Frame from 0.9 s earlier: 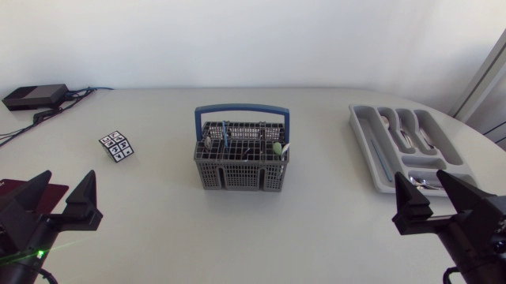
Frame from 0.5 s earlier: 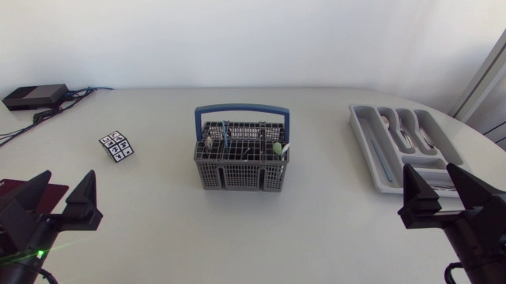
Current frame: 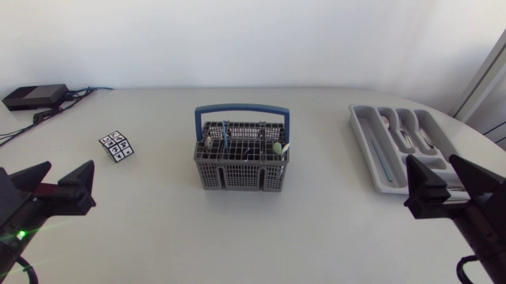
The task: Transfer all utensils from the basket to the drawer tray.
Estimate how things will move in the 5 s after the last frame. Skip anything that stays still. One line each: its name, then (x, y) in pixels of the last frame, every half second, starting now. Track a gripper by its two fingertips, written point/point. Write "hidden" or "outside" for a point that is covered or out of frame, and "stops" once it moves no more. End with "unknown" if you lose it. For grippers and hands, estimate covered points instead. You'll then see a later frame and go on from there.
robot's left gripper: (50, 162)/(97, 162) (98, 153)/(139, 162) (125, 151)/(161, 166) (143, 150)/(177, 168) (146, 148)/(180, 166) (148, 144)/(182, 162) (152, 143)/(186, 161) (158, 146)/(191, 164) (161, 148)/(193, 166) stops
robot's right gripper: (404, 157)/(450, 158) (375, 144)/(416, 148) (324, 159)/(360, 153) (298, 146)/(329, 145) (282, 143)/(314, 145) (283, 146)/(319, 155) (288, 144)/(311, 150) (284, 149)/(300, 153) (281, 143)/(289, 145) (281, 147)/(288, 150) (282, 148)/(287, 150)

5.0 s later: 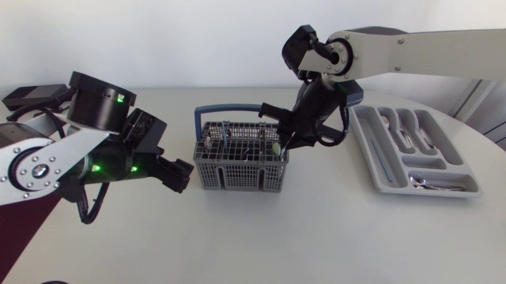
gray cutlery basket with blue handle: (242, 153) (243, 153) (247, 155) (253, 159) (257, 162) stops
small silver spoon: (281, 160) (281, 159) (287, 149) (302, 135) (340, 135) (397, 154) (426, 172) (443, 183) stops
robot's right gripper: (282, 148)/(287, 150) (285, 147)/(285, 147) (288, 135)/(288, 135) (310, 114)/(310, 114) (331, 112)/(331, 112) (426, 154)/(426, 154) (454, 167)/(454, 167) (443, 180)/(453, 179) (414, 179)/(451, 173) (341, 156)/(369, 154) (292, 164)/(315, 155)

